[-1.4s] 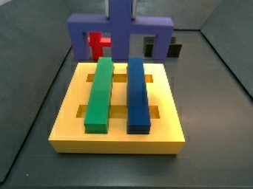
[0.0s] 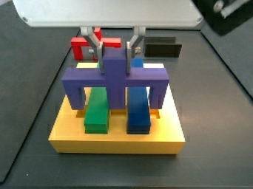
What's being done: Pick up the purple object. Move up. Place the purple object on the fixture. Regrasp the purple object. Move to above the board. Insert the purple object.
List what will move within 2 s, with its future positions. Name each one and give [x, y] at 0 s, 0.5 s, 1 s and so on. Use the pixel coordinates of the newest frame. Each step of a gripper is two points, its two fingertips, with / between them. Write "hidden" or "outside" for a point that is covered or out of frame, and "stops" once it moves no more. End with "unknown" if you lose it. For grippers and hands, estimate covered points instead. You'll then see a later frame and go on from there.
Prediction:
purple three-legged block: [115, 80] [116, 88] [116, 95] stops
robot gripper: [102, 73]/[128, 73] [103, 80]/[128, 80] [104, 87]/[128, 87] stops

